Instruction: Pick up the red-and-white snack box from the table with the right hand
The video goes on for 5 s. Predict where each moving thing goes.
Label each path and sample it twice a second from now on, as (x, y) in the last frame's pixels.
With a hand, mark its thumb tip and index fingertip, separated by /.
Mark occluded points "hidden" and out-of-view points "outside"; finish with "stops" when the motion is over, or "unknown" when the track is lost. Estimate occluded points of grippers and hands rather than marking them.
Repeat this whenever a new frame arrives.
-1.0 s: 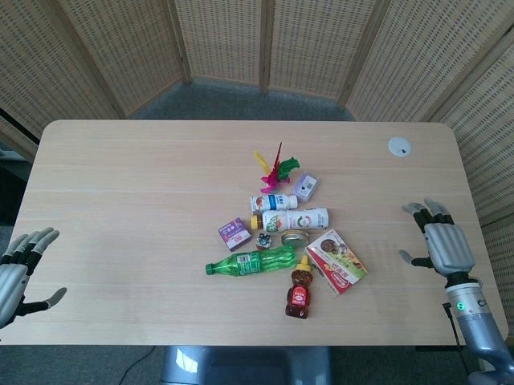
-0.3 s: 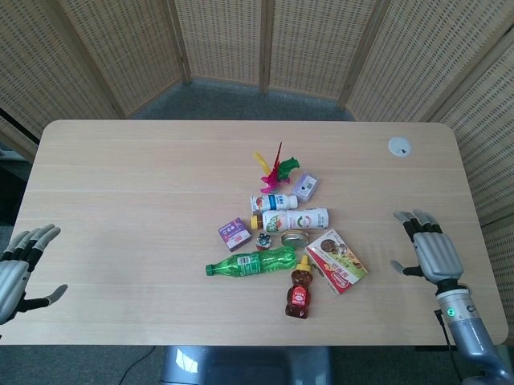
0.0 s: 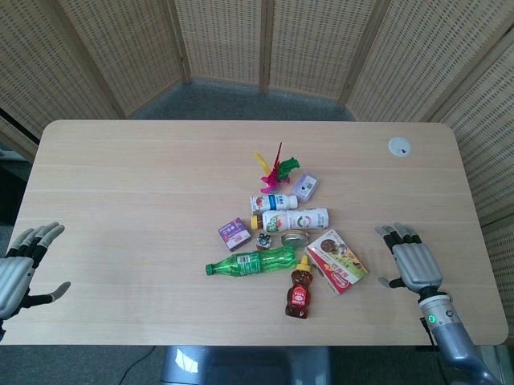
red-and-white snack box: (337, 261) (337, 261) (332, 256) (337, 243) (344, 235) (346, 236) (346, 236) (349, 231) (351, 223) (353, 218) (357, 212)
left robot hand: (69, 284)/(63, 227) (70, 281)/(64, 225) (68, 280)/(63, 225) (65, 282)/(58, 226) (64, 283)/(57, 227) (64, 283)/(57, 228) (61, 284)/(54, 229) (62, 285)/(56, 229) (58, 286)/(50, 231) stops
right robot hand: (380, 278)/(376, 229) (355, 289)/(353, 240) (338, 285)/(338, 238) (348, 268)/(345, 229) (365, 252)/(364, 212) (365, 250)/(366, 205) (349, 258)/(350, 213) (354, 252)/(357, 209) (354, 244)/(351, 201) (354, 238)/(353, 196) (358, 233)/(359, 188)

